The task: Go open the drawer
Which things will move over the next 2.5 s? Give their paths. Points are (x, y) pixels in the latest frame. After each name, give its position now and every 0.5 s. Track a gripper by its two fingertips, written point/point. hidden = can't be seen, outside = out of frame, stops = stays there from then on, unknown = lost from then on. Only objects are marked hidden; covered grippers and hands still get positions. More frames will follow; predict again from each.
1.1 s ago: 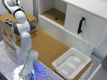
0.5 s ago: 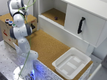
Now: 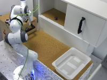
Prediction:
gripper: (30, 22)/(25, 20) (30, 26)/(26, 24) (31, 29)/(26, 26) (32, 30)/(28, 27) (32, 31)/(28, 28) (32, 31)/(29, 28)

